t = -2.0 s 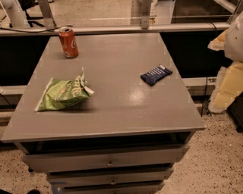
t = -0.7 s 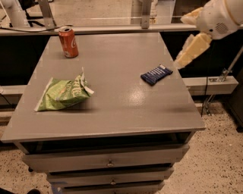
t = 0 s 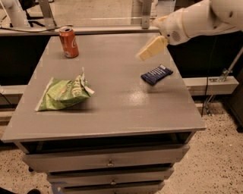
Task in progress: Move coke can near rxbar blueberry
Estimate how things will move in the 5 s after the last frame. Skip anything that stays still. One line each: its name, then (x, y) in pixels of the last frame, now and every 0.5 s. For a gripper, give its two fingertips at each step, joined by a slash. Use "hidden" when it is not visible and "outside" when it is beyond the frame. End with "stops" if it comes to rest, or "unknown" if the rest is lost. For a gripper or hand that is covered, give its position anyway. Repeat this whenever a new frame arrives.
robot gripper: (137, 57)/(151, 22) (136, 56)/(152, 21) (128, 53)/(146, 19) (116, 50)/(137, 19) (106, 48)/(128, 20) (99, 47)/(121, 21) (87, 44)/(109, 21) (78, 44)/(98, 21) (71, 46)/(88, 25) (66, 49)/(84, 28) (62, 49)/(79, 28)

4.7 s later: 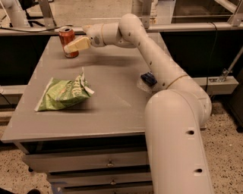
red coke can: (69, 42) (69, 42) (69, 42) (68, 43) (82, 41) (102, 38) (123, 35) (138, 37) (145, 42) (150, 48) (150, 52)
robot gripper: (65, 49)/(82, 28) (60, 48)/(78, 28) (55, 46)/(73, 28) (57, 43)/(66, 32) (71, 40)/(77, 31) (92, 37)/(98, 28) (113, 34)/(118, 26) (128, 36)/(133, 28) (135, 41)/(141, 33) (139, 46)/(145, 38) (140, 50)/(146, 43)

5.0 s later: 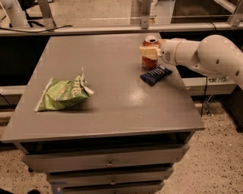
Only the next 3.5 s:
robot gripper: (140, 50)/(146, 43) (140, 51)/(146, 43) (140, 52)/(147, 43) (137, 56)/(152, 43) (139, 63)/(166, 45) (150, 69)/(184, 48) (170, 77)/(208, 51) (184, 82)/(224, 52)

